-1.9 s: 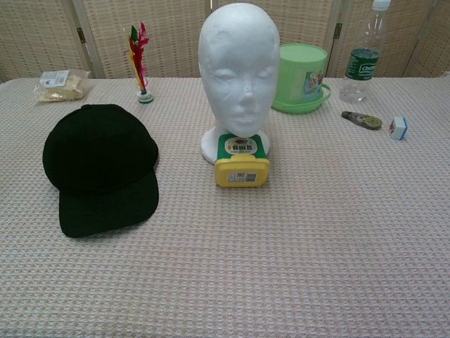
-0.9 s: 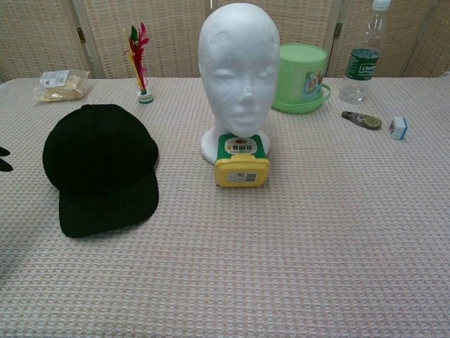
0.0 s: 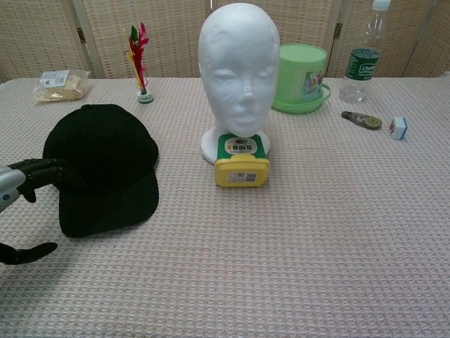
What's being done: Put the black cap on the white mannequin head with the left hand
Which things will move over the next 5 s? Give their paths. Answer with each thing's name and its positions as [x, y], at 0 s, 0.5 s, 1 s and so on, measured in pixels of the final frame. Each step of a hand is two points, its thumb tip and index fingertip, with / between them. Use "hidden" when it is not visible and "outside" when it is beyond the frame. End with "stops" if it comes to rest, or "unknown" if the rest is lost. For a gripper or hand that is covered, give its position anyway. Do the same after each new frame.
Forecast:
black cap: [103, 168] [103, 168] [103, 168] [103, 168] [101, 165] [101, 164] [101, 164] [101, 164] [101, 164] [98, 158] [87, 139]
left robot hand: [57, 245]/[85, 187] [79, 245]/[106, 189] [93, 243]/[116, 189] [104, 245]/[126, 190] [102, 238]/[122, 185] [97, 235]/[116, 184] [99, 234]/[114, 184] [100, 233]/[113, 187] [101, 225]/[111, 193] [96, 210]/[100, 189] [70, 179]/[72, 164]

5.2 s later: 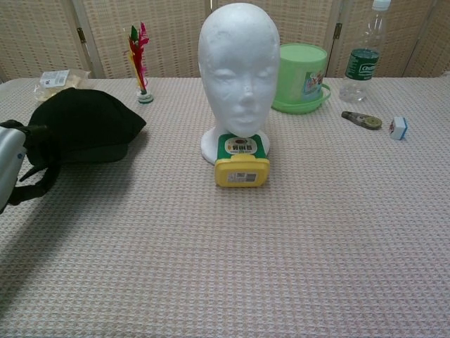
black cap: [81, 130] [67, 115] [60, 108] [58, 105] [52, 92] [44, 63] [49, 33] [75, 11] [111, 0] [148, 0] [204, 0]
left robot hand: [56, 163]/[57, 149] [10, 134]/[15, 116] outside outside outside outside outside outside outside outside outside

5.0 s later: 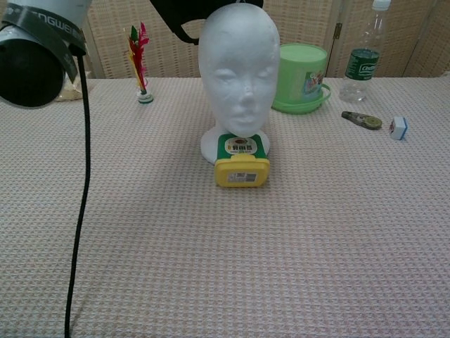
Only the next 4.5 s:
black cap: [204, 0] [216, 0] [224, 1] [232, 7] [239, 19] [243, 32] [241, 38] stops
left robot hand: outside outside outside outside [233, 14]/[245, 0] [233, 30]/[249, 5] [211, 58]/[246, 4] [186, 70]/[222, 14] [135, 70]/[161, 16] [52, 53]/[55, 11]

